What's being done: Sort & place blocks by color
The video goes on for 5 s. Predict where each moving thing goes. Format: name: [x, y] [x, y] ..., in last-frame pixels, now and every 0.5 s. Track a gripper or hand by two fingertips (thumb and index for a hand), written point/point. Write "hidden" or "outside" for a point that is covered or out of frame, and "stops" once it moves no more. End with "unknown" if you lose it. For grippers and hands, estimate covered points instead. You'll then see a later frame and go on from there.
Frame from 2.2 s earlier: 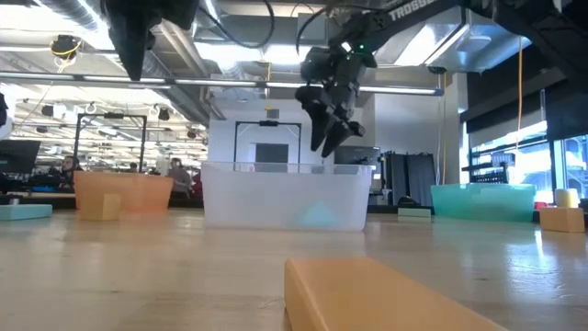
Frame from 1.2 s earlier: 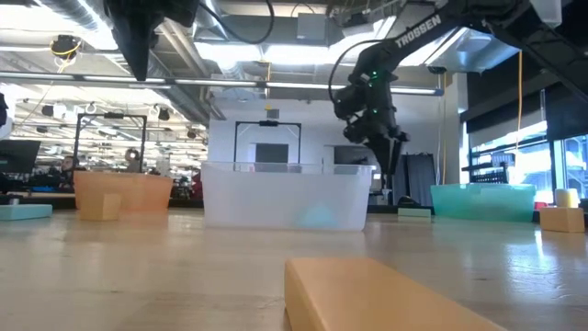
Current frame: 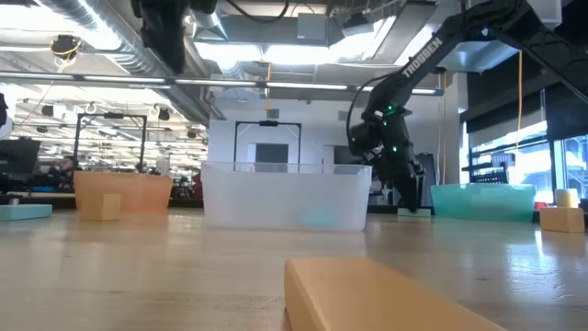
pale green block: [414, 212] [414, 212] [386, 173] [345, 163] [304, 153] [314, 209] [326, 219] stops
robot's left gripper: [182, 73]/[183, 65] [186, 72]/[187, 64] [186, 72]/[186, 64] [188, 75]/[189, 69] [189, 76]/[191, 70] [176, 80]/[179, 74] [110, 80]/[122, 79] [57, 94]/[74, 98] [8, 156]/[30, 162] outside/[17, 188] outside/[16, 190]
robot's right gripper: [413, 212]/[417, 210] [411, 216]/[414, 216] [381, 174]/[382, 177] [319, 112]/[315, 123] [311, 150]/[304, 161] [305, 156]/[294, 173] [306, 117]/[299, 133] [307, 84]/[300, 98] [309, 88]/[304, 102] stops

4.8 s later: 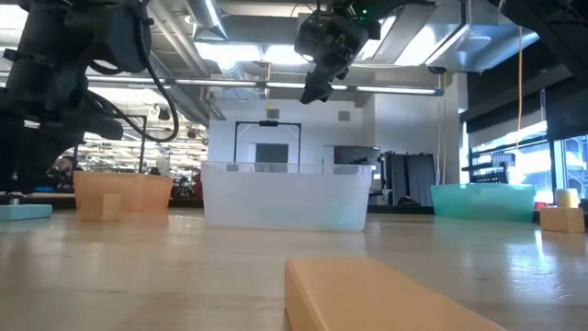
flat teal block: [24, 211] [22, 211] [23, 211] [25, 211] [25, 211] [24, 211] [24, 211] [28, 207] [80, 169] [174, 134] [229, 160]
robot's left gripper: outside/[16, 189] outside/[13, 192] outside/[6, 203] outside/[28, 197] [11, 195]/[38, 198] outside/[25, 207] outside/[22, 213] outside/[9, 219] [54, 180]/[73, 181] [213, 100]/[223, 91] [271, 160]/[281, 149]
robot's right gripper: [309, 88]/[304, 102] [308, 88]/[303, 101] [308, 88]/[303, 101] [307, 88]/[302, 101] [305, 88]/[300, 101] [305, 88]/[300, 101] [305, 88]/[300, 101] [305, 88]/[300, 101] [318, 70]/[315, 81] [333, 59]/[330, 69] [341, 65]/[339, 75]

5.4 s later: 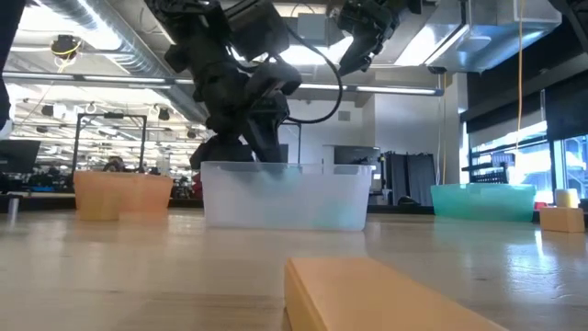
flat teal block: [274, 181] [273, 220] stops
robot's left gripper: [263, 191]/[278, 179] [268, 178]/[285, 164] [247, 108]/[259, 97] [226, 89]/[238, 78] [198, 106]/[211, 96] [117, 123]/[141, 118] [99, 159]/[122, 162] [101, 173]/[122, 180] [93, 181]/[115, 188] [94, 195]/[116, 204] [98, 209]/[117, 218]
robot's right gripper: [341, 65]/[339, 75] [344, 66]/[342, 77] [339, 99]/[346, 107] [324, 126]/[334, 132] stops

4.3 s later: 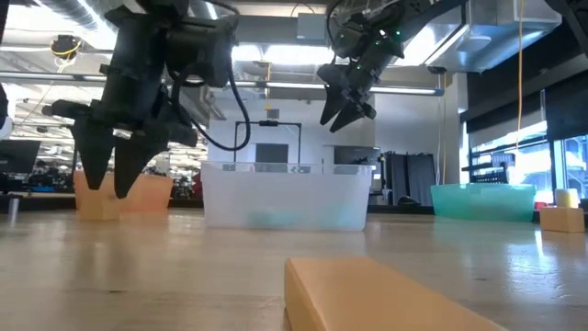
orange block: [100, 207] [100, 207] [103, 205] [130, 162] [154, 122] [172, 103] [178, 117] [167, 161] [160, 182] [154, 195] [151, 203]
human hand: outside outside outside outside [34, 177]/[27, 188] [42, 161]/[43, 172] outside [18, 184]/[6, 192] outside outside outside
robot's left gripper: [95, 187]/[117, 195] [94, 206]/[115, 216] [100, 208]/[112, 215] [130, 166]/[141, 169] [162, 123]/[172, 121] [178, 106]/[186, 102] [182, 118]/[189, 115] [174, 169]/[179, 168] [160, 191]/[167, 191] stops
robot's right gripper: [322, 124]/[331, 131] [322, 124]/[331, 131] [328, 118]/[337, 124] [342, 100]/[347, 105] [372, 107]/[371, 112] [377, 106]/[378, 113] [379, 112]/[386, 118] [419, 125]/[433, 124] [462, 168]/[476, 163] [468, 194]/[483, 190] [471, 204]/[487, 199]

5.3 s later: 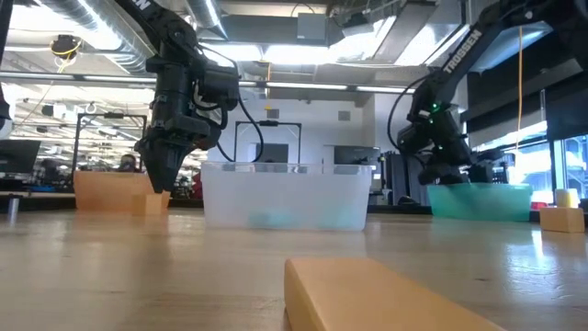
pale orange block: hidden hidden hidden [379, 125] [362, 110] [334, 85] [314, 66] [321, 72] stops
robot's left gripper: [161, 191]/[168, 189] [161, 191]/[168, 189] [161, 191]/[168, 189] [173, 183]/[180, 180] [220, 117]/[221, 115] [256, 59]/[251, 66] [277, 33]/[270, 44] [287, 37]/[280, 50] [304, 39]/[296, 53] [312, 45]/[305, 59] [315, 42]/[308, 58]
robot's right gripper: [474, 210]/[489, 204] [470, 211]/[481, 208] [460, 197]/[468, 195] [406, 150]/[413, 150] [332, 94]/[335, 100] [320, 81]/[317, 88] [305, 56]/[300, 65] [310, 67]/[306, 75] [321, 68]/[317, 79] [317, 64]/[313, 74] [317, 62]/[312, 73]

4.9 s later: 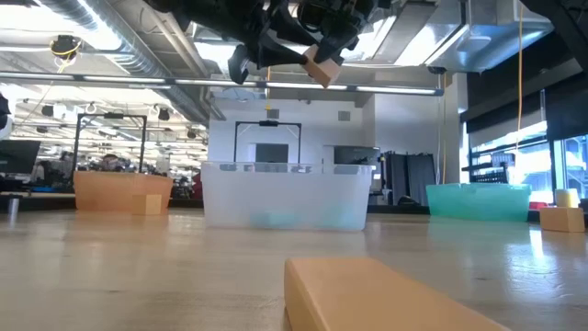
pale orange block: [322, 67] [324, 78] [324, 83] [321, 88] [297, 99] [233, 110] [177, 144] [132, 171] hidden hidden hidden
robot's left gripper: [315, 42]/[308, 58] [320, 61]/[311, 76] [318, 71]/[312, 81] [317, 74]/[310, 85] [297, 85]/[292, 93] [218, 98]/[218, 103] [144, 144]/[149, 148] [139, 161]/[144, 167] [144, 156]/[153, 163] [172, 130]/[182, 129] [176, 128]/[185, 126]
robot's right gripper: [317, 63]/[313, 73] [316, 73]/[311, 83] [317, 78]/[312, 89] [318, 82]/[314, 93] [334, 87]/[329, 102] [342, 76]/[343, 84] [341, 78]/[343, 85] [341, 78]/[343, 85] [343, 79]/[344, 86] [338, 111]/[346, 121] [311, 145]/[324, 152]

